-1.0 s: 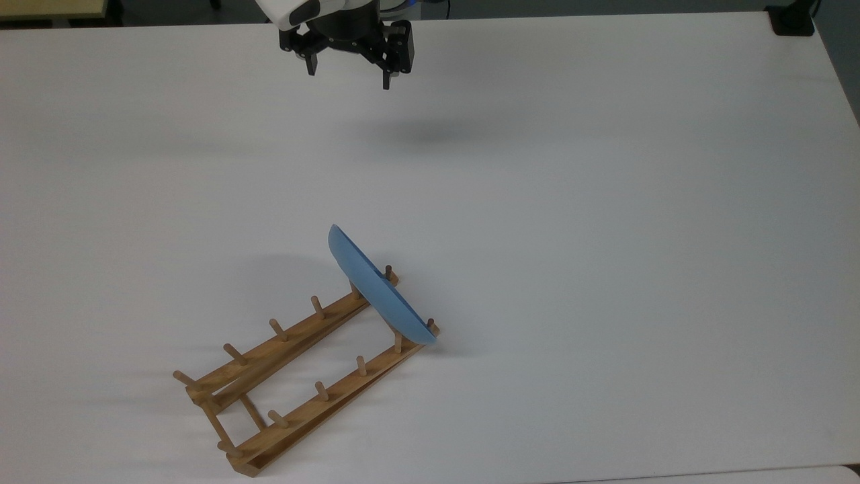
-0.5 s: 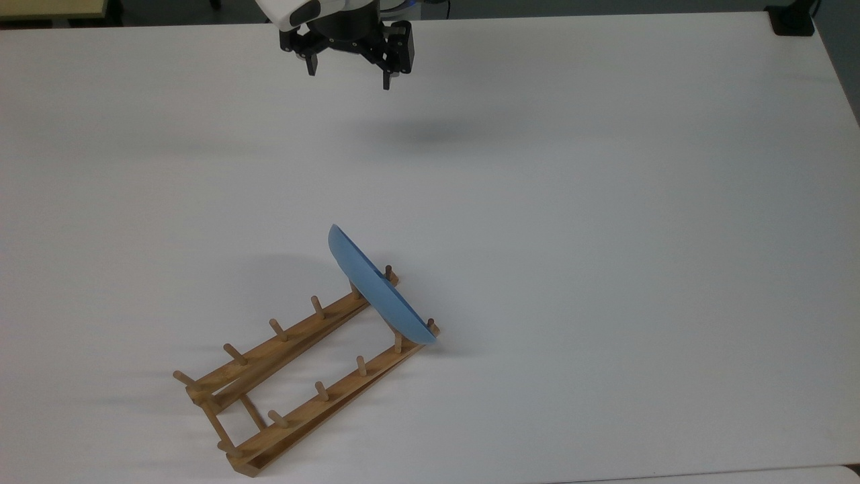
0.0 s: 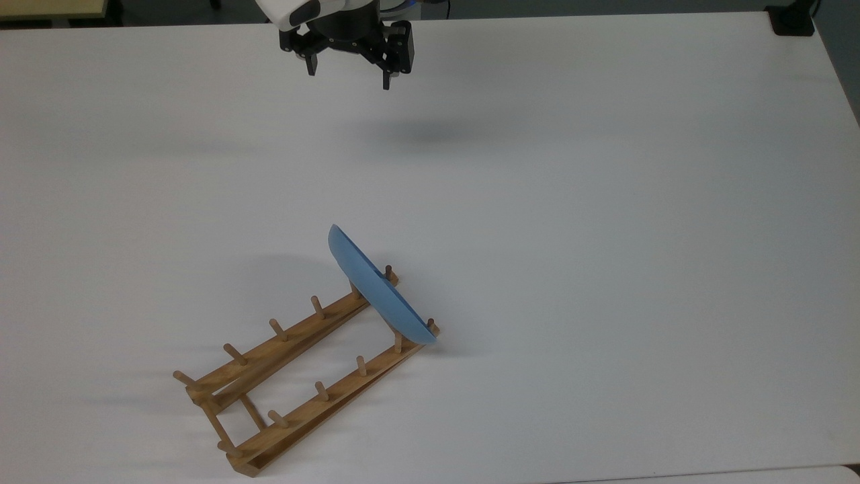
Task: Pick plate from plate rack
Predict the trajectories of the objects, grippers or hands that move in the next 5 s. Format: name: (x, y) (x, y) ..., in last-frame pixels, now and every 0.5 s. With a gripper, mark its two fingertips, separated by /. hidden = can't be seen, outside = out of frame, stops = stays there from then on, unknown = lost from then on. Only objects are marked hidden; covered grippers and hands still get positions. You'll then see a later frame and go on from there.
blue plate: (382, 285) (382, 285) (382, 285) (382, 285) (382, 285) (378, 286) (393, 295) (399, 297) (428, 309) (481, 274) (470, 173)
wooden plate rack: (308, 371) (308, 371) (308, 371) (308, 371) (308, 371) (306, 373) (313, 383) stops
gripper: (317, 70)/(384, 83) (300, 97)/(371, 111) (271, 142)/(339, 157) (302, 202)/(361, 215) (312, 244)/(360, 257) (329, 251)/(353, 258) (337, 255)/(343, 257) (332, 253)/(336, 255) (347, 258)/(351, 260) (409, 237)/(412, 238) (406, 164)/(409, 163)

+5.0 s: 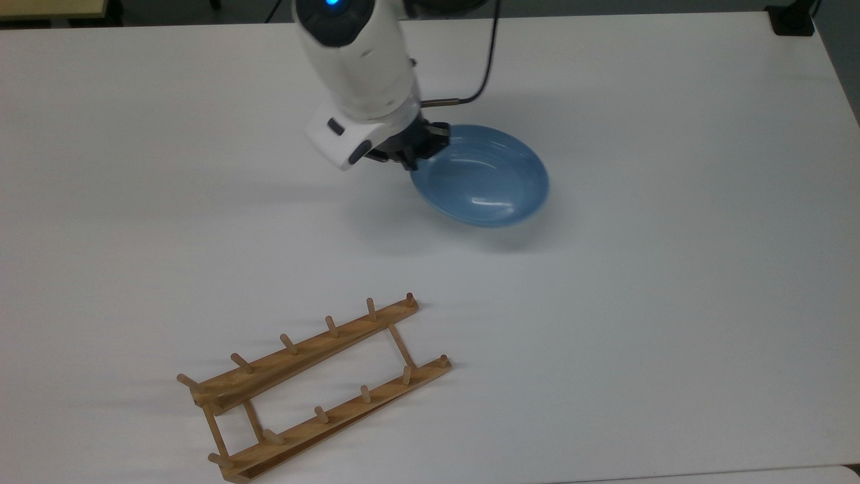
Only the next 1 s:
blue plate: (480, 175) (374, 150) (364, 148)
gripper: (411, 165)/(414, 165) (313, 154)/(316, 153) (289, 158)/(307, 152)

